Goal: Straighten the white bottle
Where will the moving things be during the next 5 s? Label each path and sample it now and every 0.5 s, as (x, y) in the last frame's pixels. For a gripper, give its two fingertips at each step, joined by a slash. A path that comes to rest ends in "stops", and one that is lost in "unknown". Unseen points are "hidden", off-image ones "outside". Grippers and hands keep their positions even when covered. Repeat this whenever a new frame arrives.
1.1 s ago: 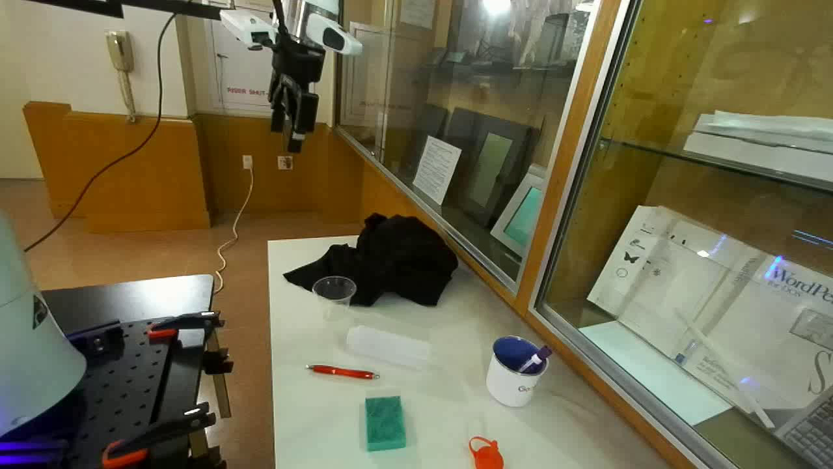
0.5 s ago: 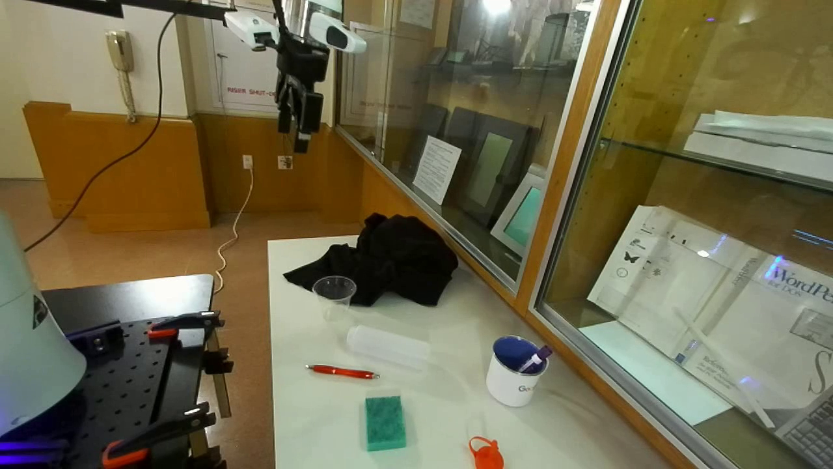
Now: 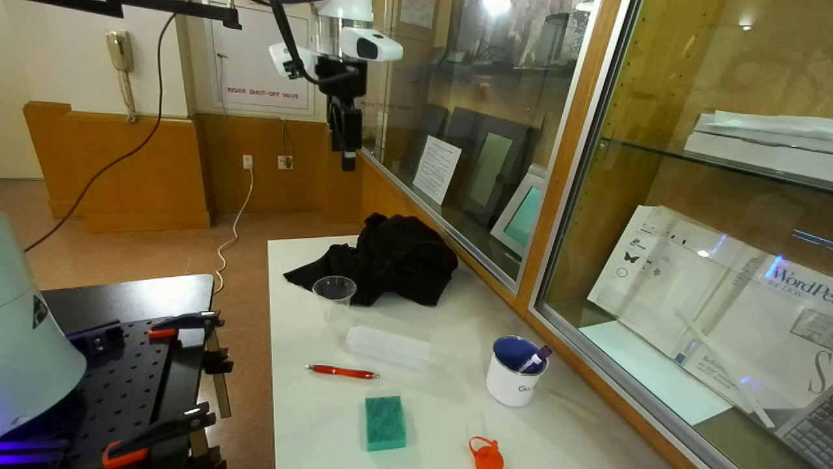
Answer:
translucent white plastic bottle: (389, 347) (389, 347) (389, 347) (389, 347) (389, 347) (389, 346) (390, 344) (391, 334) (393, 306) (396, 285) (399, 278)
gripper: (349, 169)/(338, 150) (384, 234)/(382, 212) (388, 305)/(392, 276) (371, 333)/(378, 303) (365, 338)/(376, 309) (361, 346)/(375, 318) (367, 350)/(377, 329) (373, 343)/(378, 331) (371, 305)/(375, 296) (367, 270)/(372, 260) (369, 269)/(375, 259)

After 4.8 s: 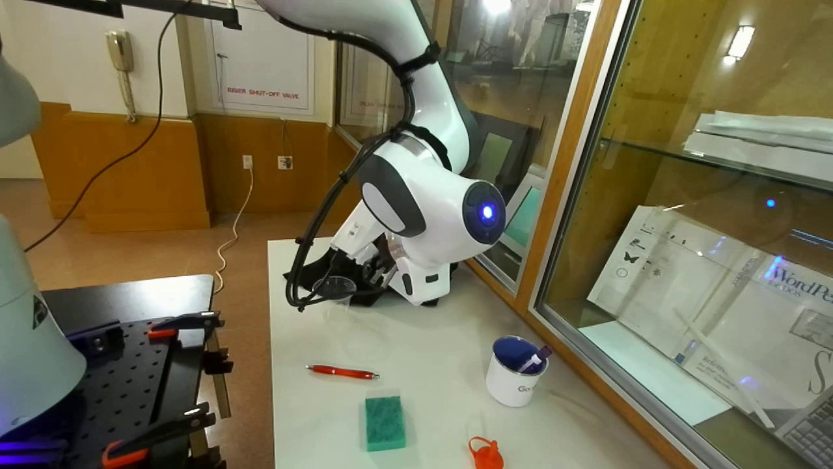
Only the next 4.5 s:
translucent white plastic bottle: (398, 279) (401, 277) (401, 273) (414, 281) (428, 297) (433, 309) (431, 314) hidden hidden hidden
gripper: (369, 268)/(375, 258) (366, 261)/(374, 252) (380, 250)/(390, 243) (403, 262)/(414, 259) (429, 270)/(441, 270) (428, 284)/(440, 285) (425, 290)/(439, 291) (415, 294)/(452, 295) (406, 284)/(449, 282) (391, 254)/(436, 240)

